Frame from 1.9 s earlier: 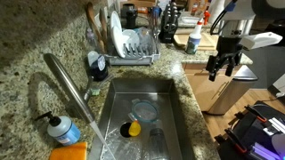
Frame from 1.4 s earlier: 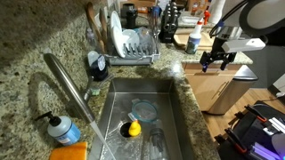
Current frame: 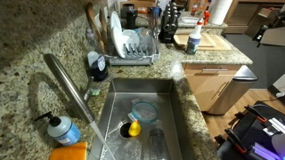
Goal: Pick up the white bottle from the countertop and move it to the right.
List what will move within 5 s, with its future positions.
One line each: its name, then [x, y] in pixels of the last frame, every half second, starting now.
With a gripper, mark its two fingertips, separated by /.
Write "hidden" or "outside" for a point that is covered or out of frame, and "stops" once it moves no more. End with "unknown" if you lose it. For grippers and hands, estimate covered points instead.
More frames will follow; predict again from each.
gripper: outside/[259, 45] [279, 25]/[255, 23] [281, 13]/[262, 9] [282, 13]/[262, 9] [282, 13]/[262, 9] outside [255, 0]/[237, 3] [248, 4]/[233, 6] [231, 13]/[218, 16] [225, 13]/[211, 16] [213, 15]/[200, 15]

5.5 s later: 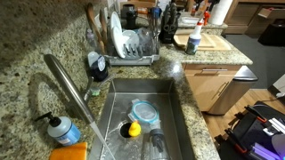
gripper: [209, 10]/[197, 10] [210, 13]/[198, 13] [206, 18]/[197, 18] [201, 15]/[198, 15] [206, 16]/[202, 16] [216, 15]/[205, 15] [216, 15]/[203, 14] [212, 15]/[203, 15] [215, 19]/[208, 19] [211, 13]/[203, 15] [207, 15]/[200, 15]

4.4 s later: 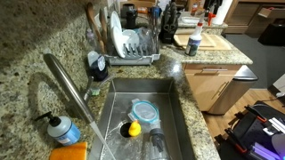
white spray bottle with red trigger: [196, 37] [196, 37] [196, 37] [196, 37] [196, 37] [197, 37] [198, 35] [206, 34] [219, 32] [228, 32] [237, 32]
gripper: [214, 14]/[206, 16] [207, 15]/[200, 15] [207, 14]/[199, 15] [211, 14]/[203, 15] [206, 16]/[200, 16] [203, 17]/[201, 17] [206, 15]/[205, 15] [212, 9]/[211, 9] [229, 10]/[228, 10] [241, 10]/[240, 10] [249, 10]/[248, 10]

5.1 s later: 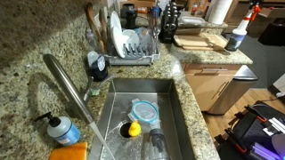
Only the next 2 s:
white spray bottle with red trigger: [239, 32] [243, 35] [244, 37] stops
gripper: [252, 9]/[251, 9] [255, 14]/[253, 14] [255, 16]/[254, 16] [257, 15]/[249, 15] [256, 6]/[242, 5]

